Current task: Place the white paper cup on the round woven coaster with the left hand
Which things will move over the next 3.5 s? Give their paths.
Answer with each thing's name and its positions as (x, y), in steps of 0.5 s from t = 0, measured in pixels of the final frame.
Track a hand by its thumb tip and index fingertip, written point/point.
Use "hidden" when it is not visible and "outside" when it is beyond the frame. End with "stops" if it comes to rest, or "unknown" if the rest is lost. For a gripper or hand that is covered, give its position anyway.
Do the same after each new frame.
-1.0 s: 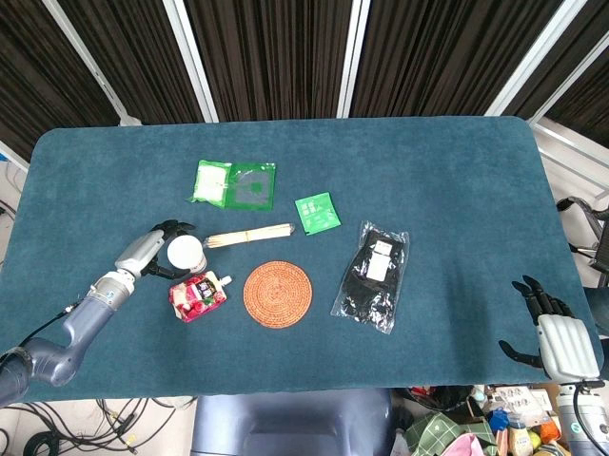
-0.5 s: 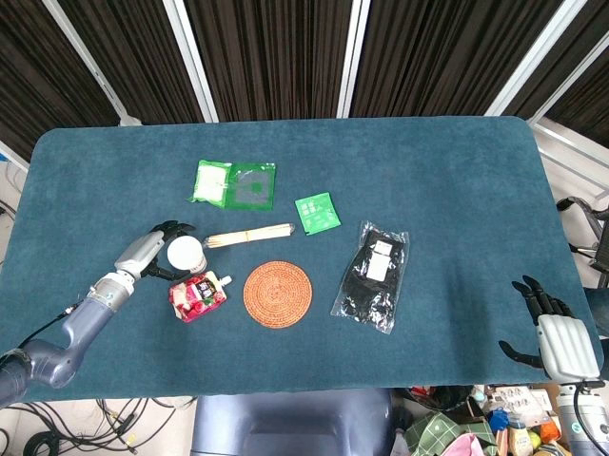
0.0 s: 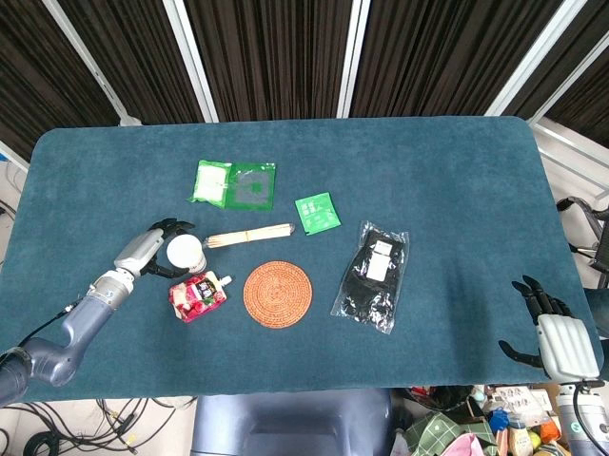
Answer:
white paper cup: (187, 254) (187, 254) (198, 257) (230, 265) (261, 275) (273, 283) stops
left hand: (188, 270)/(195, 226) (190, 270)/(198, 230) (201, 272)/(210, 235) (231, 282)/(244, 242) (260, 292)/(276, 249) (269, 301)/(286, 248) (258, 305)/(277, 244) (184, 296)/(201, 228)

